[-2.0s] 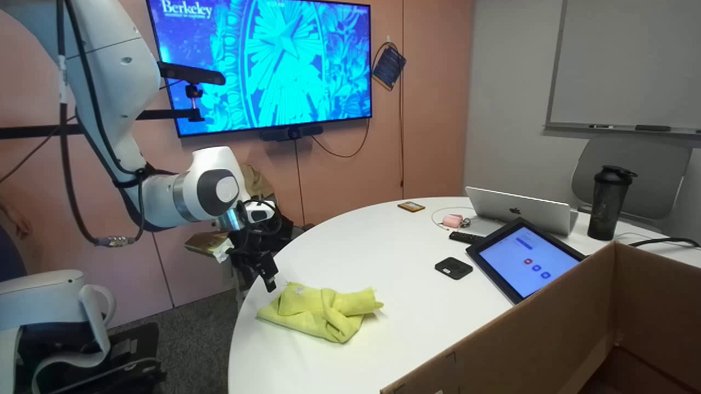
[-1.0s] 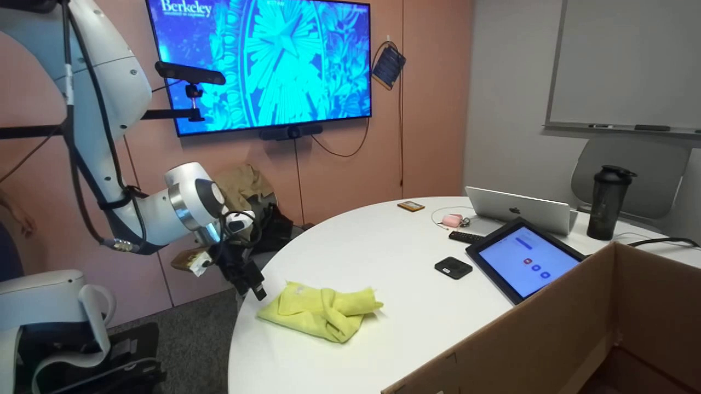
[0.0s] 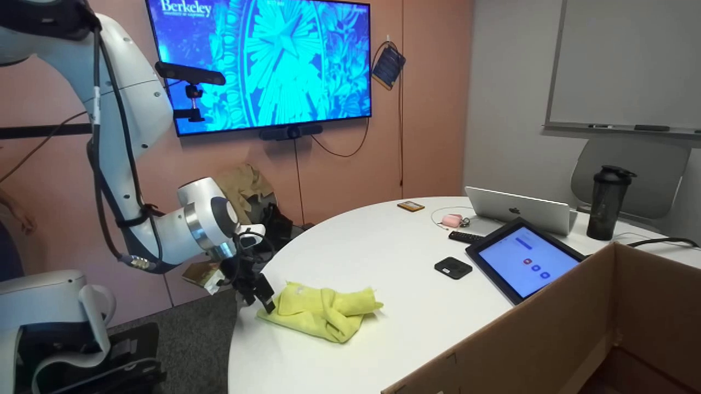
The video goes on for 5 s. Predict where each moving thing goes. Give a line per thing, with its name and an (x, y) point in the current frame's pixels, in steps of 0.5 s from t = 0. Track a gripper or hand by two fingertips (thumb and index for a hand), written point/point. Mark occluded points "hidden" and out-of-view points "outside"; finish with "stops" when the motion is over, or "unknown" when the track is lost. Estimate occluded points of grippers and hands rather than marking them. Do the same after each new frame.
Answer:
yellow-green cloth: (322, 311) (322, 311) (322, 311) (323, 311) (325, 311) (333, 310) (353, 313) (376, 325) (382, 328) stops
human hand: (22, 231)/(32, 233) (22, 231)/(32, 233) (22, 231)/(31, 233) (22, 232)/(30, 234) (25, 233)/(32, 237) (46, 233)/(53, 239) (67, 231)/(73, 236) (74, 229)/(81, 234) (64, 232)/(71, 238) (57, 233)/(64, 240) (51, 233)/(58, 240)
gripper: (271, 308)/(252, 302) (279, 309)/(260, 302) (279, 309)/(266, 304) (278, 308)/(276, 307) (279, 308)/(278, 307) (298, 294)/(296, 293) (340, 290)/(339, 289) (363, 315)/(362, 314) (372, 326)/(371, 324) (381, 324)/(369, 313) (384, 307)/(366, 292)

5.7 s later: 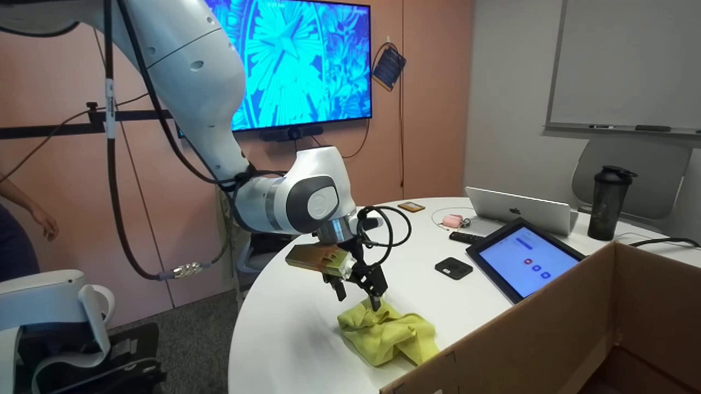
yellow-green cloth: (388, 334) (390, 335) (392, 336) (395, 336) (399, 334) (404, 326) (406, 302) (415, 265) (445, 219) (500, 202) (569, 214)
human hand: (44, 233)/(51, 240) (44, 233)/(52, 239) (45, 232)/(53, 238) (44, 232)/(53, 238) (45, 233)/(53, 240) (48, 235)/(55, 242) (55, 235)/(61, 242) stops
gripper: (376, 307)/(344, 299) (390, 326)/(350, 325) (395, 330)/(356, 333) (394, 336)/(356, 340) (393, 339)/(369, 342) (388, 337)/(386, 337) (397, 310)/(397, 310) (407, 270)/(407, 270) (438, 223)/(437, 223) (498, 191)/(498, 191) (580, 175)/(580, 175)

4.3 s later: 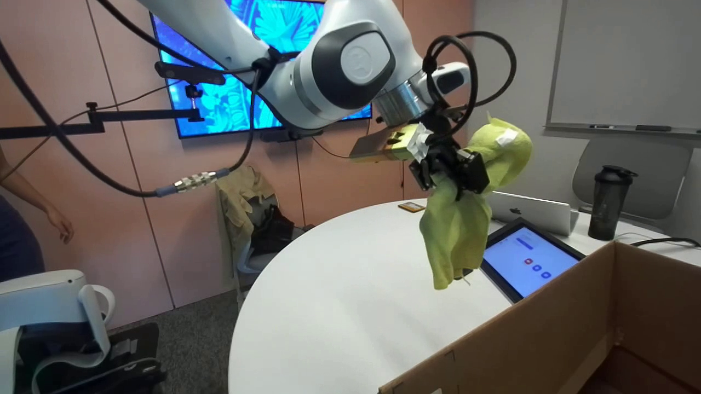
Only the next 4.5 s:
yellow-green cloth: (468, 197) (537, 208) (606, 220) hidden hidden hidden hidden hidden hidden hidden
human hand: (60, 236)/(67, 244) (58, 237)/(65, 244) (57, 237)/(63, 244) (56, 237)/(62, 244) (56, 237)/(62, 243) (55, 237)/(61, 244) (54, 238)/(59, 245) (52, 239)/(58, 246) (51, 241)/(56, 248) (47, 243)/(53, 250)
gripper: (464, 204)/(464, 204) (541, 178)/(541, 178) (635, 187)/(635, 186) outside outside (627, 257)/(629, 247) (510, 265)/(504, 250) (418, 240)/(408, 227) (341, 188)/(329, 181) (307, 161)/(295, 155)

